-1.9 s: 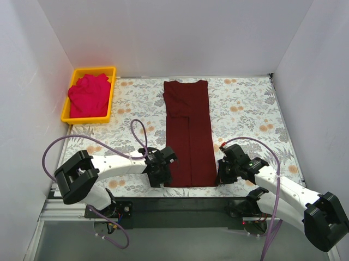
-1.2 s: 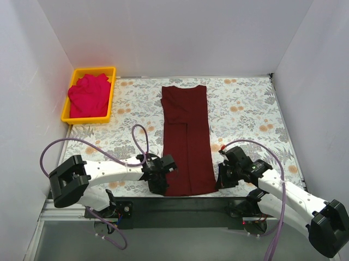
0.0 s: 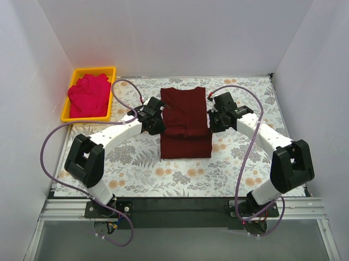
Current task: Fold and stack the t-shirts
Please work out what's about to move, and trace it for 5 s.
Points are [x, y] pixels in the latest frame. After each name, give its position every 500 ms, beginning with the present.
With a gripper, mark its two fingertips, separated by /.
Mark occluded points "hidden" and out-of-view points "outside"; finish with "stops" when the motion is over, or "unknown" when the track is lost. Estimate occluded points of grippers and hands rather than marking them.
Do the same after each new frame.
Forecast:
robot's left gripper: [162, 131]/[162, 131] [162, 127]/[162, 127] [163, 125]/[163, 125] [163, 126]/[164, 126] [156, 125]/[166, 122] [171, 148]/[171, 148] [172, 150]/[172, 150] [171, 150]/[174, 149] [171, 152]/[171, 152] [166, 157]/[166, 157] [164, 154]/[164, 154]
robot's right gripper: [210, 131]/[210, 131] [208, 125]/[208, 125] [209, 123]/[209, 123] [209, 125]/[209, 125] [206, 118]/[212, 117] [191, 131]/[191, 131] [193, 113]/[194, 113] [198, 119]/[200, 118] [201, 147]/[202, 147] [204, 146]/[205, 146] [185, 153]/[186, 153]

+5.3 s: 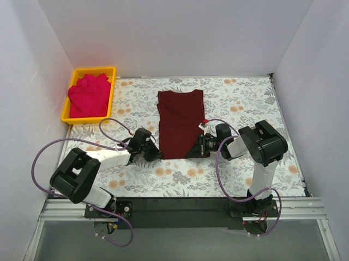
robot's left gripper: [163, 155]/[163, 155] [160, 157]/[160, 157] [158, 146]/[158, 146] [163, 126]/[163, 126] [158, 126]/[159, 125] [148, 148]/[162, 143] [150, 162]/[160, 159] [152, 160]/[160, 158] [159, 159]/[160, 159] [160, 159]/[160, 159] [158, 162]/[158, 162]
robot's right gripper: [186, 155]/[187, 156] [199, 151]/[200, 151] [203, 144]/[204, 144] [199, 119]/[200, 120] [201, 122]/[202, 122] [203, 136]/[213, 136] [206, 157]/[218, 156] [205, 159]/[217, 158] [201, 156]/[212, 155] [201, 157]/[210, 157] [201, 157]/[204, 157]

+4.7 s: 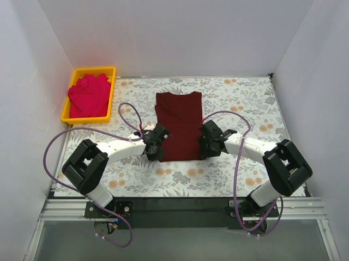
dark red t-shirt: [181, 127] [177, 133] [177, 148] [180, 151] [178, 144] [178, 143] [177, 142] [177, 141] [177, 141] stops
robot's left gripper: [160, 159]/[160, 159] [158, 163]/[158, 163] [157, 185]/[157, 185] [159, 170]/[159, 170] [152, 150]/[152, 150] [151, 137]/[151, 137] [152, 138]/[152, 138] [151, 135]/[151, 135] [144, 136]/[153, 131] [163, 136]/[164, 136] [154, 129]/[156, 127]
robot's right gripper: [201, 157]/[209, 156] [202, 158]/[203, 158] [213, 181]/[213, 181] [215, 162]/[215, 162] [205, 136]/[205, 136] [200, 126]/[200, 126] [199, 127]/[199, 127] [198, 127]/[198, 127] [196, 123]/[202, 121] [188, 128]/[191, 126] [185, 117]/[187, 116]

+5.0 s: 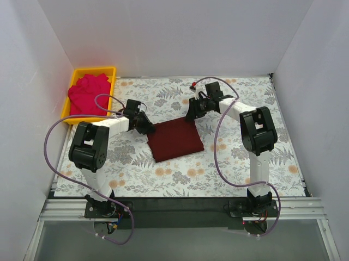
dark red t-shirt: [175, 139] [175, 139] [173, 137] [173, 136] [173, 136] [175, 137] [175, 137] [178, 136] [206, 129] [232, 118] [232, 118]
robot's left gripper: [155, 130]/[156, 129] [155, 123]/[156, 122] [151, 126]/[151, 125] [148, 120]/[151, 117] [154, 157]/[154, 157] [146, 153]/[149, 150] [122, 133]/[136, 126] [118, 134]/[133, 128] stops
robot's right gripper: [185, 118]/[187, 117] [180, 114]/[183, 113] [185, 116]/[187, 117] [190, 112]/[192, 113] [191, 146]/[193, 147] [197, 144]/[199, 144] [203, 144]/[210, 144] [200, 142]/[203, 142] [237, 126]/[237, 126] [249, 125]/[262, 133] [233, 124]/[239, 138]

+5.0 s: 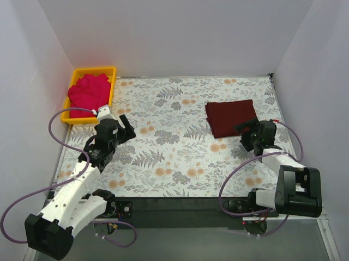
dark red t-shirt: [232, 118] [232, 118] [233, 115] [237, 106] [251, 93] [253, 86] stops
robot's left gripper: [118, 133]/[132, 127] [118, 132]/[132, 127] [118, 132]/[132, 127] [118, 133]/[131, 128] [115, 134]/[128, 128] [115, 134]/[127, 129] [114, 134]/[127, 129] [110, 132]/[125, 125] [97, 134]/[113, 125] [84, 142]/[98, 134] [85, 143]/[100, 134]
robot's right gripper: [235, 126]/[241, 139] [229, 124]/[232, 139] [234, 130]/[234, 132] [239, 116]/[239, 116] [251, 102]/[251, 102] [254, 96]/[254, 96] [254, 90]/[255, 101] [242, 106]/[247, 118] [246, 121]/[264, 121] [259, 140]/[282, 141] [258, 139]/[281, 141]

